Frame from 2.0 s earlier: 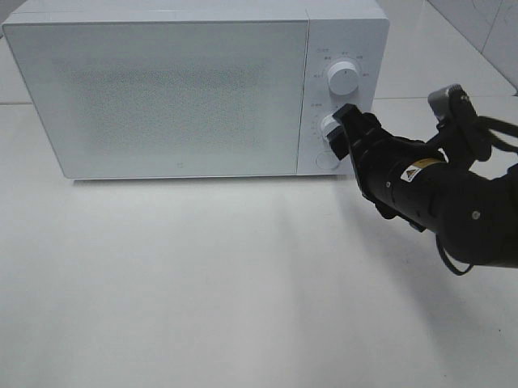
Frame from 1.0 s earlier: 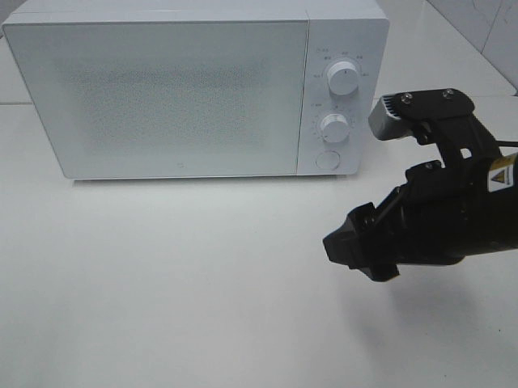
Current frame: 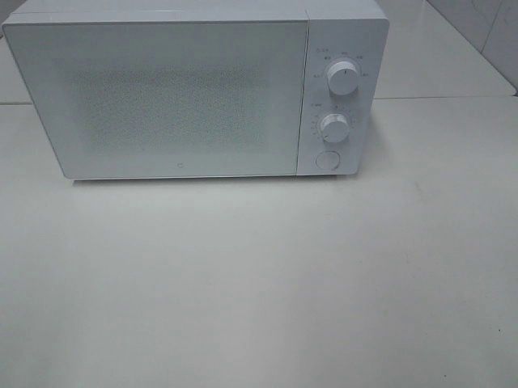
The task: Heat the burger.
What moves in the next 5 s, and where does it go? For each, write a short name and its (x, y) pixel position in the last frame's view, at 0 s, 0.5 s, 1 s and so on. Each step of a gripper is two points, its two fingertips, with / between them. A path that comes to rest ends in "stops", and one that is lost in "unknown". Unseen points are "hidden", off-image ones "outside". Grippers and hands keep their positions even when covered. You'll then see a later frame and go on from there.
black robot gripper: outside outside outside outside outside outside outside outside (439, 141)/(427, 186) (389, 169)/(373, 208) (343, 168)/(325, 208)

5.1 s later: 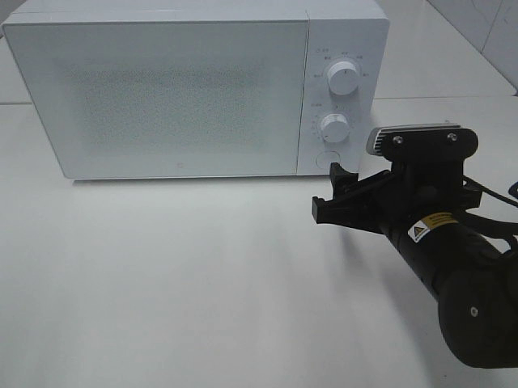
white microwave door: (168, 100) (168, 100) (168, 100) (168, 100) (168, 100) (168, 100) (168, 100) (168, 100) (168, 100) (168, 100) (138, 131)
black robot gripper: (333, 168)/(315, 208) (356, 174)/(349, 191) (353, 182)/(348, 193) (342, 192)/(340, 200) (338, 174)/(336, 182) (336, 167)/(334, 174) (334, 160)/(332, 166) (329, 158)/(328, 164) (324, 157)/(322, 163) stops

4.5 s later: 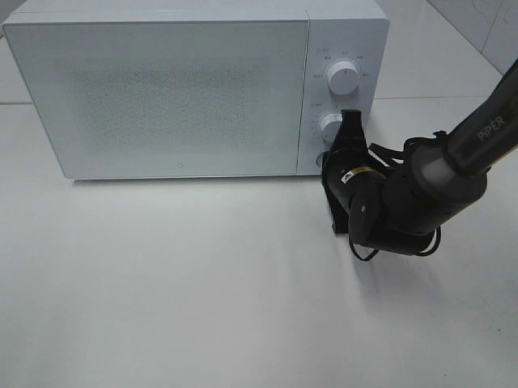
white microwave door: (168, 100) (138, 131) (108, 161) (74, 189) (54, 196) stops
black robot gripper: (327, 155)/(325, 162) (325, 155)/(324, 162) (324, 155)/(322, 162) (323, 154)/(322, 161) (325, 151)/(323, 157) (327, 164)/(323, 170) (335, 190)/(331, 195) (346, 189)/(341, 195) (352, 176)/(346, 187) (341, 166)/(333, 181) (302, 160)/(291, 176)

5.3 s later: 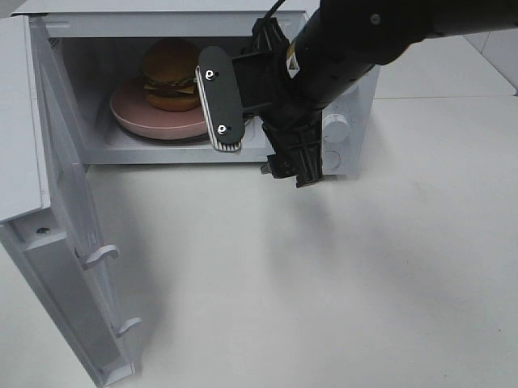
pink plate: (175, 104) (175, 104) (175, 104) (175, 104) (175, 104) (175, 104) (174, 104) (183, 104) (190, 106) (192, 110) (192, 115)
burger: (175, 75) (175, 75) (175, 75) (175, 75) (175, 75) (175, 75) (174, 75) (185, 75) (193, 77) (194, 81) (195, 84)
black robot gripper: (271, 150)/(263, 170) (237, 136)/(231, 160) (214, 126)/(209, 153) (197, 121)/(193, 154) (201, 112)/(197, 145) (196, 109)/(192, 140) (191, 115)/(188, 137) (188, 124)/(187, 134) (190, 127)/(189, 137) (193, 132)/(192, 141) (198, 137)/(197, 147)

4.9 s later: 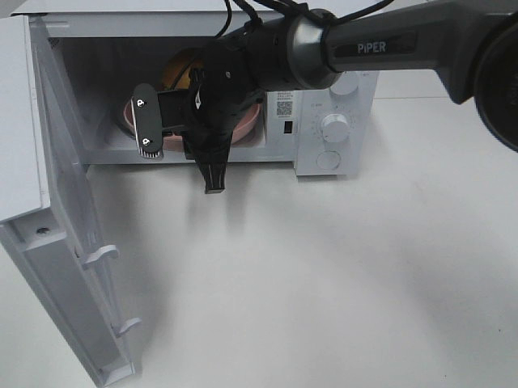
pink plate: (193, 114) (190, 117) (192, 125) (210, 137) (222, 155) (257, 167) (292, 181) (363, 186) (445, 175) (502, 167) hidden
burger: (195, 85) (194, 82) (195, 87) (211, 99) (220, 112) (254, 121) (299, 130) (367, 131) (449, 120) hidden hidden
black robot gripper: (196, 136)/(195, 145) (203, 140)/(201, 151) (218, 154)/(217, 165) (244, 173)/(242, 183) (257, 198)/(256, 208) (291, 218)/(292, 228) (328, 239)/(334, 251) (395, 249)/(403, 269) (467, 239)/(472, 262) outside outside

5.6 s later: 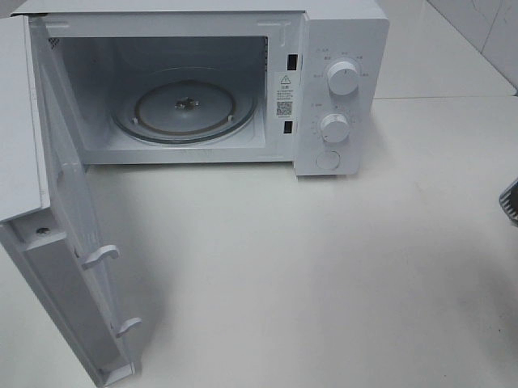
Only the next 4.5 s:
black robot gripper: outside outside (515, 276)/(510, 295) (490, 262)/(489, 289) (465, 247)/(468, 284) outside outside outside outside outside

